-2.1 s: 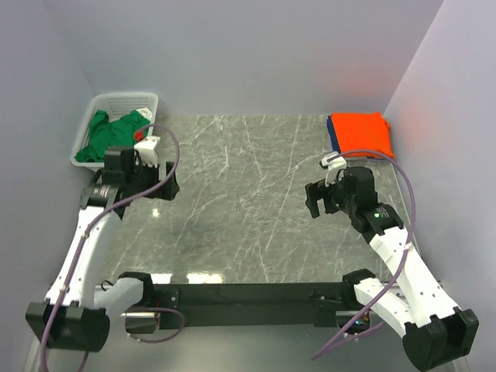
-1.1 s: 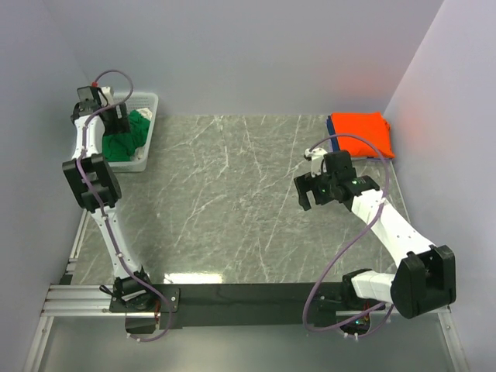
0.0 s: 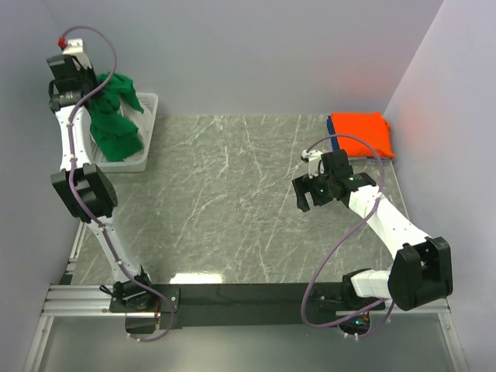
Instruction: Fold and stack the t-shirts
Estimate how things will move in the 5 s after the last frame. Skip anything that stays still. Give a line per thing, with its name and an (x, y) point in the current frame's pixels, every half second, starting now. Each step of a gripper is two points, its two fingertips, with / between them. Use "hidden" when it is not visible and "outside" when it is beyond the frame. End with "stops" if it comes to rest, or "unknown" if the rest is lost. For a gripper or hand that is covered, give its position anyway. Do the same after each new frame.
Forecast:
green t-shirt: (114, 116) (115, 100) (113, 122) (108, 125) (104, 120) (112, 128) (116, 131) (116, 130) (116, 130) (118, 131) (111, 127)
robot's left gripper: (98, 85)/(100, 85) (96, 67)/(98, 67) (102, 114)/(104, 114) (103, 118)/(104, 118) (84, 87)/(88, 86) (90, 105)/(108, 104) (105, 129)/(112, 129) (94, 112)/(100, 112) (83, 90)/(95, 91) (104, 124)/(112, 124) (106, 118)/(106, 118)

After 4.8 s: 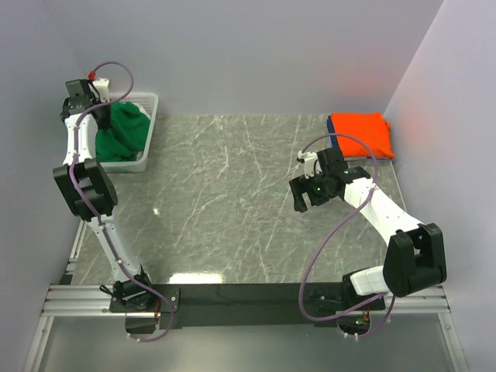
green t-shirt: (119, 132) (103, 121) (163, 102) (215, 138) (230, 200) (230, 200) (230, 200) (234, 200) (252, 186) (250, 150) (256, 146)
robot's left gripper: (109, 125)/(109, 125) (91, 84)/(91, 84) outside (179, 81)/(180, 81) (162, 171)/(172, 172) (187, 204)/(198, 213) (193, 211)/(203, 223) (191, 201)/(191, 201) (169, 175)/(169, 175) (151, 118)/(151, 118) (109, 129)/(109, 129)
robot's right gripper: (295, 208)/(315, 199) (295, 208)/(314, 199) (296, 208)/(315, 199) (305, 201)/(326, 193) (300, 208)/(317, 202) (272, 211)/(286, 206) (253, 214)/(265, 209) (261, 211)/(261, 211) (294, 186)/(294, 186) (318, 132)/(318, 132) (397, 123)/(397, 123)

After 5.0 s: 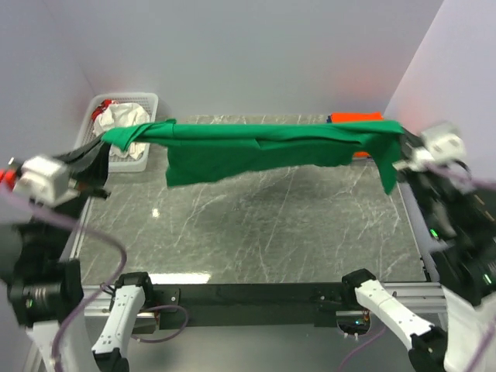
green t-shirt: (256, 146) (267, 194) (250, 211) (241, 221) (244, 219) (252, 212) (266, 200) stops
robot's left gripper: (109, 129)/(109, 129) (134, 132)/(134, 132) (149, 152)/(158, 150) (159, 153)/(171, 155) (174, 168)/(183, 171) (172, 179)/(175, 180) (181, 187)/(193, 193) (214, 186)/(224, 189) (223, 182)/(223, 182) (193, 164)/(202, 166) (227, 181)/(235, 185)
robot's right gripper: (398, 123)/(398, 123) (356, 114)/(356, 114) (280, 117)/(290, 107) (286, 198)/(290, 193) (299, 225)/(301, 223) (318, 187)/(319, 185) (314, 173)/(318, 168) (293, 233)/(296, 230) (288, 238)/(290, 235) (292, 237)/(294, 235) (296, 239)/(297, 237)

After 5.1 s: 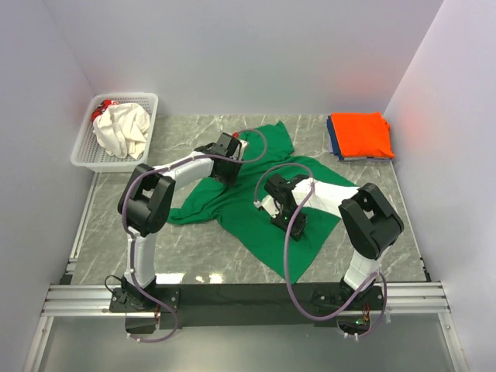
green t-shirt: (268, 197) (267, 196) (258, 193) (262, 190) (262, 190) (271, 188) (271, 188) (270, 188) (268, 188) (259, 192) (258, 193)
robot's left gripper: (226, 182)/(233, 185) (204, 170)/(204, 170) (167, 157)/(179, 159) (176, 211)/(181, 220) (179, 221)/(182, 231) (193, 197)/(193, 197) (191, 171)/(197, 179) (213, 189)/(217, 202) (212, 201)/(212, 201) (195, 249)/(197, 258) (190, 202)/(195, 208)
robot's right gripper: (296, 240)/(298, 237) (301, 239)/(303, 237) (311, 224)/(313, 222) (312, 207)/(315, 204) (309, 210)/(312, 207) (310, 214)/(312, 211) (311, 216)/(313, 213) (310, 216)/(312, 214) (312, 218)/(315, 216) (315, 218)/(317, 215) (318, 225)/(320, 223)

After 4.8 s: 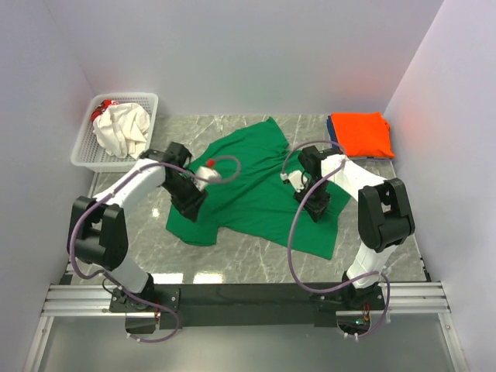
green t-shirt: (258, 193) (257, 195) (253, 203) (251, 207) (250, 208) (245, 214) (244, 215) (244, 215) (244, 209) stops
robot's left gripper: (192, 214)/(197, 221) (197, 175)/(202, 179) (179, 208)/(180, 209) (185, 191)/(190, 194) (195, 180)/(200, 183) (176, 194)/(183, 198) (183, 154)/(191, 158) (189, 165)/(197, 167) (192, 151)/(200, 153) (196, 137)/(208, 140) (197, 134)/(209, 137)
robot's right gripper: (315, 221)/(318, 219) (326, 225)/(328, 224) (335, 214)/(336, 212) (332, 220)/(335, 217) (333, 231)/(335, 229) (331, 258)/(332, 255) (309, 189)/(312, 187) (304, 181)/(306, 180) (307, 172)/(310, 170) (311, 145)/(319, 142) (317, 152)/(325, 149)

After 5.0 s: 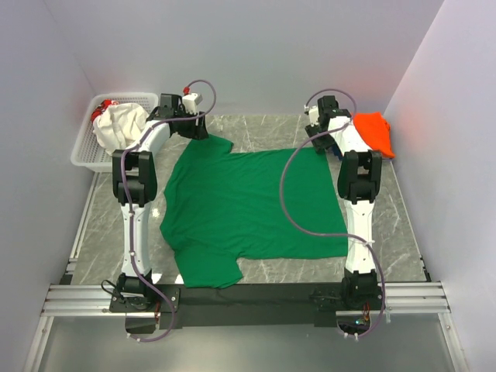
robot's left gripper: (197, 134)/(209, 137) (196, 127)/(209, 130) (192, 129)/(204, 131) (204, 134)/(207, 135) (201, 129)/(201, 129) (198, 110)/(198, 110) (191, 130)/(191, 130) (186, 164)/(186, 164) (191, 204)/(191, 204) (188, 204)/(192, 209) (205, 177)/(211, 183)
robot's right gripper: (317, 152)/(325, 149) (320, 150)/(320, 150) (320, 150)/(320, 150) (320, 150)/(320, 150) (321, 150)/(321, 150) (322, 137)/(322, 137) (326, 144)/(326, 144) (329, 158)/(329, 158) (328, 178)/(328, 178) (330, 185)/(336, 180) (326, 169)/(331, 165)

